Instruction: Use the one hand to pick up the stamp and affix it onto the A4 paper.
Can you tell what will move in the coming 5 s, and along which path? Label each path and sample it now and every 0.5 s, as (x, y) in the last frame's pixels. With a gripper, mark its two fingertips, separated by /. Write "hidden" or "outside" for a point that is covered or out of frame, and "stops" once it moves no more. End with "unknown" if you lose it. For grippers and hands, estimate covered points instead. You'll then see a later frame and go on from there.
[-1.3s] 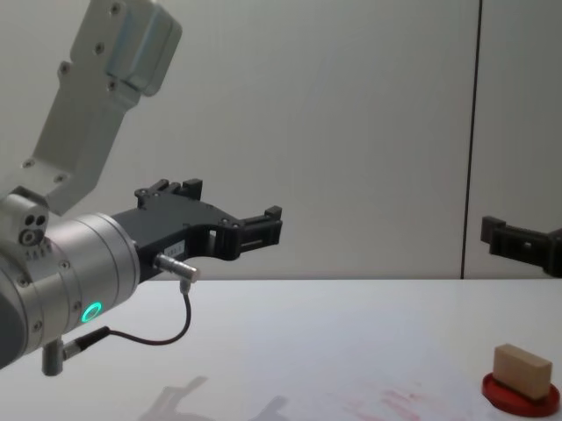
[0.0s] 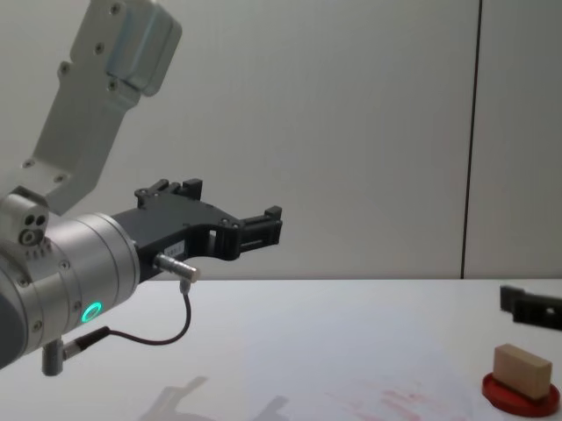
wooden block stamp: (522, 372) (522, 372) (522, 372) (517, 363) (512, 354) (507, 345) (472, 353) (437, 360) (428, 368) (421, 373) (439, 334)
robot's right gripper: (501, 300)/outside (507, 346)/outside (496, 372)/(556, 347) (503, 375)/(539, 359) (522, 369)/(536, 363) (506, 345)/(520, 337) (456, 331)/(469, 323) (436, 361)/(448, 353) (425, 377)/(437, 370) (420, 380)/(432, 373) (433, 329)/(445, 322)

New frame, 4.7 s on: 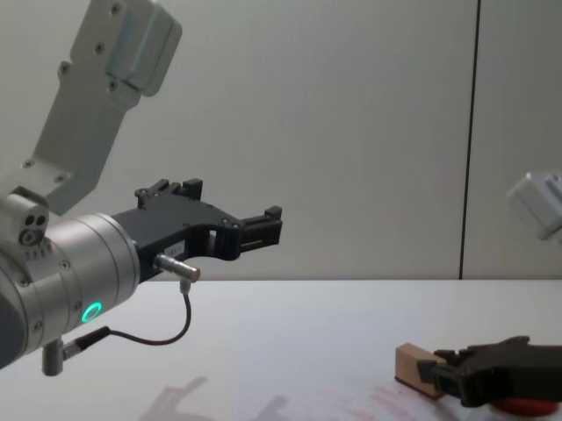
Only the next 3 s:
wooden block stamp: (421, 371) (450, 310) (493, 312) (514, 353) (529, 367) (525, 370) (524, 371)
robot's right gripper: (421, 372)/(433, 365) (450, 310)/(463, 303) (494, 312)/(507, 306) (515, 355)/(528, 348) (525, 383)/(539, 376) (504, 383)/(544, 363) (486, 334)/(544, 309)

